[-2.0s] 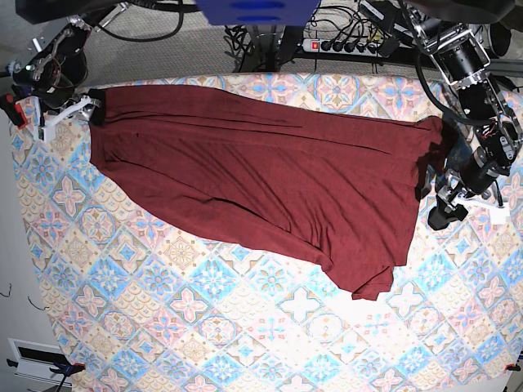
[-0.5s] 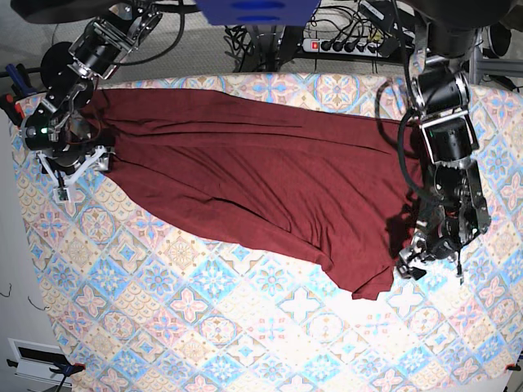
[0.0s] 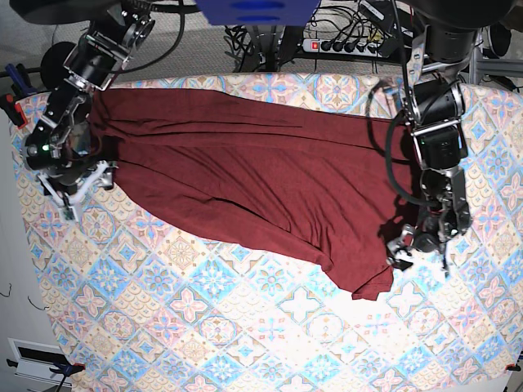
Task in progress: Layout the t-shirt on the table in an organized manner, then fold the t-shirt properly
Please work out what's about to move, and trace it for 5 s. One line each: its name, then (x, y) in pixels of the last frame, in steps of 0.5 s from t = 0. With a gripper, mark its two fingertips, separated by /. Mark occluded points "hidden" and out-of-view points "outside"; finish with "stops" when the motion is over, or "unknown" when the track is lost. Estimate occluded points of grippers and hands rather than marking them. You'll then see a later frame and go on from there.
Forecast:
robot's left gripper: (411, 245)/(391, 258) (408, 242)/(387, 253) (399, 238)/(399, 239) (404, 233)/(403, 233) (412, 245)/(411, 245) (418, 243)/(418, 243) (419, 242)/(418, 243) (418, 242)/(417, 243) (418, 242)/(418, 243) (418, 242)/(417, 243) (419, 247)/(419, 248)
robot's right gripper: (108, 175)/(77, 178) (105, 191)/(73, 199) (104, 194)/(72, 201) (107, 193)/(75, 203) (115, 211)/(86, 232) (119, 207)/(104, 219) (130, 199)/(115, 212) (144, 191)/(129, 204) (145, 188)/(137, 195) (146, 190)/(145, 191) (123, 199)/(122, 199)

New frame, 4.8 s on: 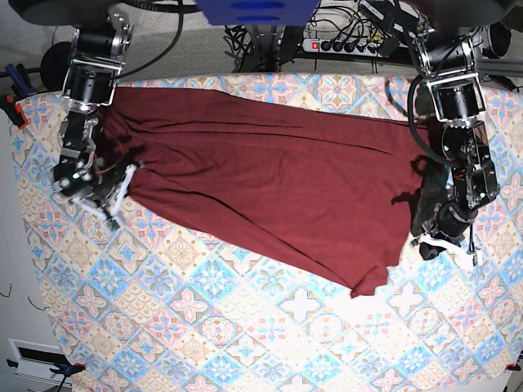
robot's left gripper: (420, 249)/(419, 249) (418, 243)/(417, 243) (435, 226)/(435, 226) (403, 248)/(382, 255) (403, 237)/(382, 244) (381, 235)/(380, 236) (414, 249)/(413, 249) (427, 229)/(426, 229) (426, 215)/(424, 215) stops
robot's right gripper: (125, 183)/(124, 184) (109, 207)/(108, 208) (108, 199)/(107, 199) (109, 201)/(108, 202) (109, 201)/(108, 202) (109, 201)/(108, 202) (108, 202)/(107, 202) (91, 202)/(90, 202) (127, 193)/(123, 196) (129, 189)/(116, 195) (137, 190)/(120, 198)

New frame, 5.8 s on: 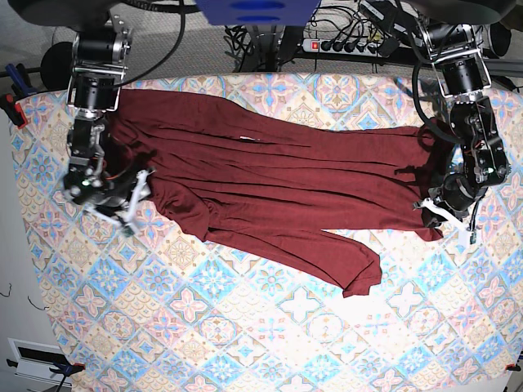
dark red long-sleeved t-shirt: (263, 177) (263, 177) (263, 177) (262, 177) (259, 178) (257, 175) (256, 170) (255, 166) stops
robot's left gripper: (425, 215)/(423, 215) (425, 215)/(423, 215) (426, 217)/(424, 217) (425, 217)/(424, 217) (424, 218)/(422, 219) (424, 216)/(423, 217) (423, 199)/(422, 199) (427, 181)/(425, 181) (431, 169)/(424, 169) (465, 188)/(445, 194) (468, 217)/(450, 226)
robot's right gripper: (144, 186)/(127, 195) (126, 188)/(108, 197) (143, 178)/(127, 188) (126, 188)/(125, 189) (123, 209)/(122, 209) (113, 196)/(111, 197) (112, 171)/(111, 172) (108, 158)/(106, 158) (107, 150)/(101, 153) (89, 158)/(77, 164) (131, 208)/(119, 216)

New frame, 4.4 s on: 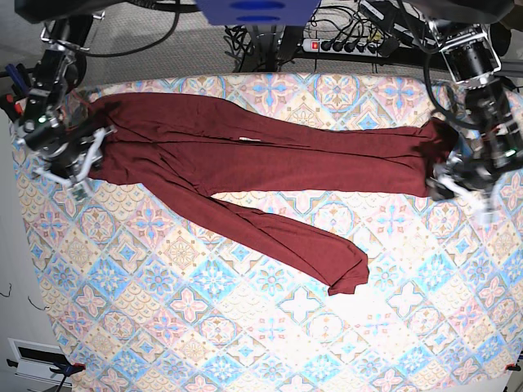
robot's left gripper: (455, 184)/(433, 188) (474, 204)/(456, 213) (449, 228)/(431, 237) (448, 225)/(429, 233) (447, 222)/(428, 230) (447, 222)/(428, 230) (447, 222)/(428, 230) (447, 222)/(429, 230) (447, 222)/(428, 230) (448, 221)/(429, 229) (430, 220)/(411, 228)
robot's right gripper: (94, 159)/(82, 165) (117, 193)/(104, 201) (175, 217)/(164, 225) (219, 213)/(210, 224) (236, 226)/(218, 249) (234, 224)/(217, 245) (232, 216)/(219, 233) (226, 216)/(225, 217) (228, 216)/(227, 217) (229, 182)/(229, 183) (251, 145)/(251, 146)

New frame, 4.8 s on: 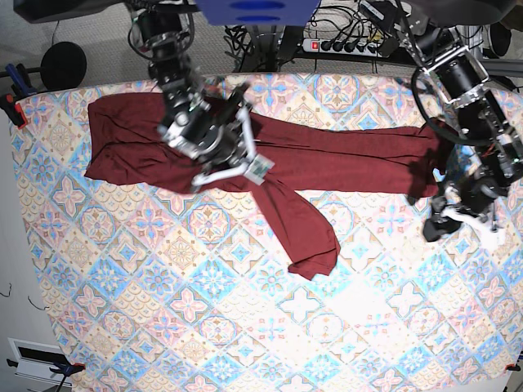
robot's left gripper: (441, 221)/(422, 229) (414, 221)/(396, 229) (371, 242)/(348, 246) (361, 257)/(338, 263) (341, 245)/(319, 250) (300, 240)/(300, 240) (360, 267)/(359, 267) (427, 192)/(427, 192) (442, 177)/(439, 178) (468, 163)/(445, 170) (462, 161)/(439, 166)
robot's right gripper: (239, 159)/(239, 160) (241, 141)/(239, 144) (226, 133)/(218, 148) (221, 136)/(212, 151) (213, 146)/(204, 160) (213, 152)/(203, 166) (206, 154)/(195, 168) stops

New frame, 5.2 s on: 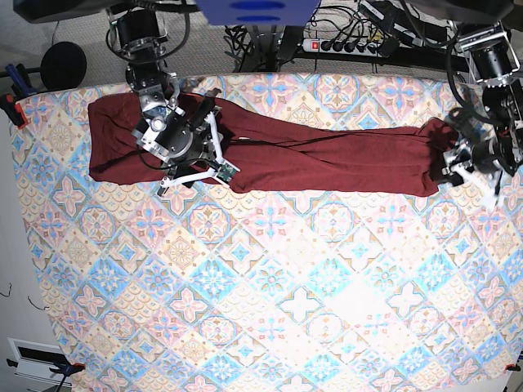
dark red long-sleeved t-shirt: (257, 150) (257, 150) (256, 150) (260, 150) (270, 149) (280, 148) (286, 148) (286, 148) (288, 148) (291, 148) (293, 148)
robot's left gripper: (455, 162)/(433, 168) (441, 154)/(417, 157) (416, 158)/(399, 162) (448, 165)/(444, 167) (476, 179)/(472, 181) (401, 159)/(395, 159) (372, 165)/(367, 165) (367, 165)/(359, 165) (364, 168)/(357, 168) (371, 174)/(349, 172) (437, 174)/(415, 178)
robot's right gripper: (205, 154)/(195, 168) (205, 158)/(195, 172) (206, 158)/(195, 172) (203, 160)/(193, 174) (191, 165)/(179, 178) (184, 167)/(172, 179) (184, 166)/(172, 178) (184, 166)/(172, 179) (184, 166)/(172, 179) (184, 166)/(172, 179) (179, 158)/(167, 170)

